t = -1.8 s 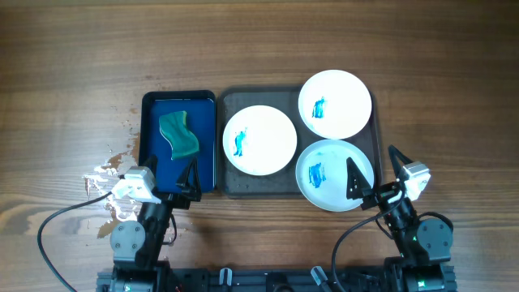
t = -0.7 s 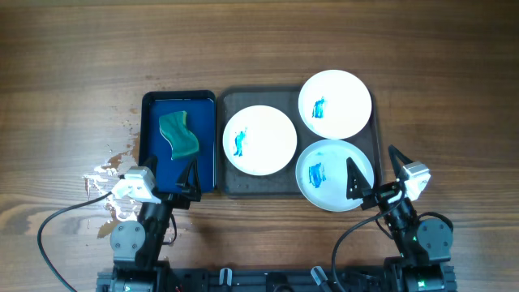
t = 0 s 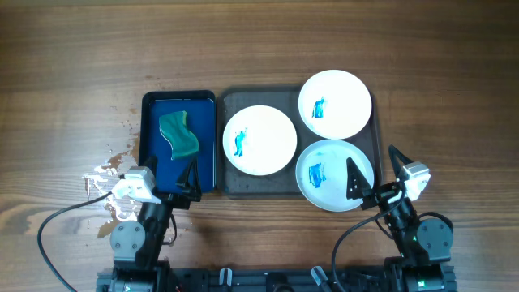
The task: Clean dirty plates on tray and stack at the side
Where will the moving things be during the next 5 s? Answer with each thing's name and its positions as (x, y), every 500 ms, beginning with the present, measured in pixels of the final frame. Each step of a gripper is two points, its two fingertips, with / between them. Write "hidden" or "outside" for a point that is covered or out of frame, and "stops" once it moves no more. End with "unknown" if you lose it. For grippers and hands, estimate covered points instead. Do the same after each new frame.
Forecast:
white plate: (259, 140) (259, 140) (259, 140) (259, 140) (259, 140) (258, 140) (257, 140) (253, 148) stops
robot's left gripper: (155, 156)/(192, 156) (151, 165)/(190, 155) (142, 171)/(184, 155) (142, 165)/(184, 150) (142, 165)/(184, 149) (142, 165)/(184, 149) (143, 162)/(184, 146) (159, 142)/(188, 131) (163, 136)/(178, 128) (182, 132)/(185, 131) (180, 125)/(180, 125)
robot's right gripper: (350, 159)/(388, 147) (350, 159)/(388, 147) (350, 159)/(388, 147) (327, 180)/(355, 160) (307, 163)/(337, 154) (275, 133)/(308, 126) (280, 142)/(291, 142) (287, 147)/(288, 147) stops

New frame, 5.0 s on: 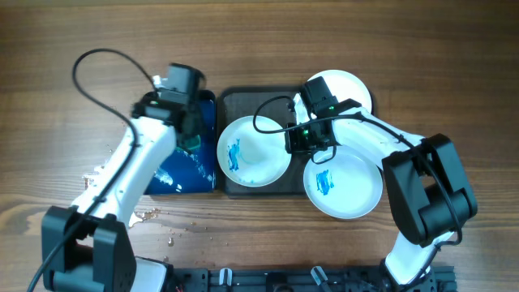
green sponge: (187, 135) (196, 135) (204, 135) (215, 142) (225, 151) (249, 150) (271, 147) (254, 155) (248, 144) (249, 122) (251, 143)
robot's left gripper: (180, 125)/(180, 125) (166, 122)/(166, 122) (197, 133)/(197, 133) (261, 150)/(261, 150) (232, 153)/(232, 153) (240, 145)/(240, 145) (286, 150)/(286, 150) (234, 150)/(234, 150) (232, 134)/(232, 134) (252, 122)/(252, 122) (251, 146)/(251, 146)
robot's right gripper: (288, 148)/(288, 148) (288, 148)/(288, 148) (288, 149)/(288, 149) (289, 150)/(289, 150) (288, 150)/(288, 150) (293, 150)/(294, 150) (298, 148)/(299, 148) (287, 151)/(288, 151) (290, 151)/(290, 151) stops

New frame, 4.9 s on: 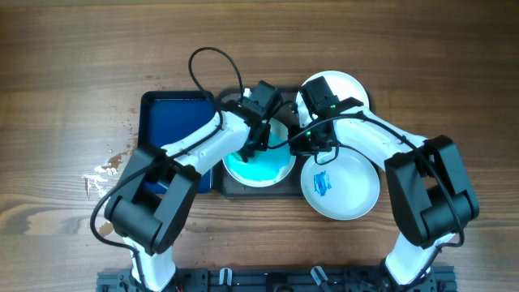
green sponge: (251, 142) (257, 149) (220, 148) (177, 146) (179, 151) stops
white plate: (259, 152) (260, 157) (262, 158) (264, 155) (266, 151) (229, 148) (192, 132) (185, 103) (174, 88) (213, 87) (335, 89)
robot's left gripper: (249, 140)/(249, 140) (270, 147)/(270, 147) (209, 133)/(209, 133) (175, 144)/(178, 142) (152, 135)/(191, 117) (122, 155)/(164, 131) (94, 184)/(136, 153) (94, 185)/(135, 153) (94, 185)/(135, 153) (94, 187)/(135, 155) (121, 176)/(161, 148)
robot's right gripper: (293, 151)/(293, 151) (295, 154)/(295, 154) (295, 157)/(295, 157) (299, 145)/(299, 144) (302, 149)/(303, 149) (266, 129)/(267, 129) (225, 111)/(225, 111) (207, 83)/(208, 83) (183, 63)/(183, 63) (240, 77)/(240, 77) (419, 67)/(419, 67)

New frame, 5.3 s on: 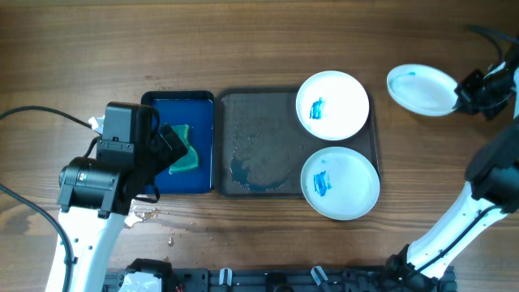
green sponge: (178, 150) (178, 150) (178, 150) (178, 150) (179, 151) (182, 150) (197, 138) (219, 128) (275, 132) (301, 137) (303, 144)
white plate: (424, 90) (436, 99) stops
white plate: (332, 105) (332, 105) (332, 105) (328, 105) (309, 113) (288, 122) (288, 123) (288, 123) (288, 124) (289, 127) (290, 132)
robot's left gripper: (134, 167)/(172, 140) (135, 168)/(173, 141) (135, 167)/(174, 141) (136, 167)/(174, 141) (153, 163)/(178, 150) (174, 145)/(193, 139) (181, 144)/(181, 144) (206, 123)/(206, 123) (300, 124)/(300, 124) (264, 130)/(264, 130) (301, 138)/(301, 138)
robot's right gripper: (457, 107)/(457, 107) (449, 109)/(461, 124) (355, 95)/(373, 100) (355, 113)/(362, 116) (323, 123)/(323, 123) (322, 125)/(322, 125) (322, 126)/(323, 126) (322, 126)/(322, 126) (322, 126)/(322, 126) stops

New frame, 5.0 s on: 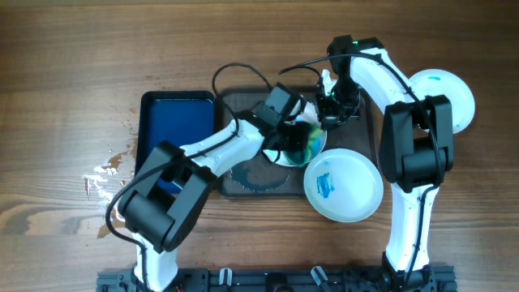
green sponge: (303, 144) (290, 138) (264, 129) (215, 143) (178, 154) stops
white plate: (290, 132) (288, 132) (283, 130) (286, 131) (286, 130) (284, 127) (286, 131) (256, 122) (217, 110) (193, 99) (178, 89)
robot's left gripper: (305, 140)/(305, 140) (279, 124)/(279, 124) (254, 124)/(254, 124) (188, 136)/(188, 136) (160, 155)/(183, 143) (160, 134)/(179, 125) (144, 147)/(186, 128) (106, 137)/(140, 107) (79, 153)/(106, 116) (81, 157)/(108, 120) (82, 159)/(109, 122)
robot's right gripper: (324, 130)/(324, 130) (323, 130)/(323, 130) (318, 131)/(318, 131) (322, 132)/(322, 132) (322, 132)/(323, 132) (315, 123)/(315, 123) (316, 118)/(317, 118) (271, 146)/(272, 146) (238, 100)/(239, 99) (218, 86)/(218, 86) (188, 64)/(188, 63)

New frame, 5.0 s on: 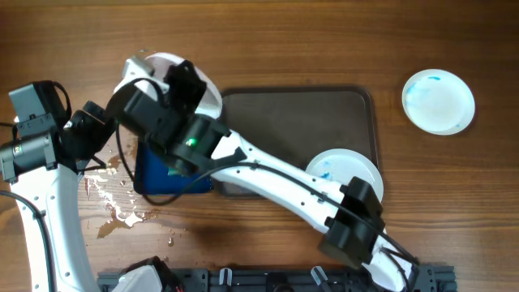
white plate: (178, 89) (182, 110) (237, 101) (402, 75) (441, 101) stops
pale blue-white plate: (343, 185) (343, 185) (343, 185) (343, 185) (343, 185) (342, 185) (337, 187) (331, 188) (319, 176) (302, 154) (301, 150)
robot's left gripper: (82, 159)/(109, 122) (83, 160)/(110, 123) (86, 162)/(113, 124) (116, 147)/(147, 117) (117, 147)/(148, 117) (118, 147)/(148, 117) (118, 147)/(148, 117) (118, 147)/(149, 117) (119, 147)/(149, 117) (153, 141)/(182, 123) (170, 156)/(192, 144)
robot's right gripper: (188, 64)/(188, 63) (165, 79)/(165, 78) (252, 75)/(252, 75) (453, 102)/(453, 102) (459, 105)/(477, 129) (388, 88)/(415, 98) (356, 167)/(389, 174) (345, 216)/(362, 227) (348, 201)/(349, 201) (332, 159)/(333, 159) (337, 158)/(337, 158)

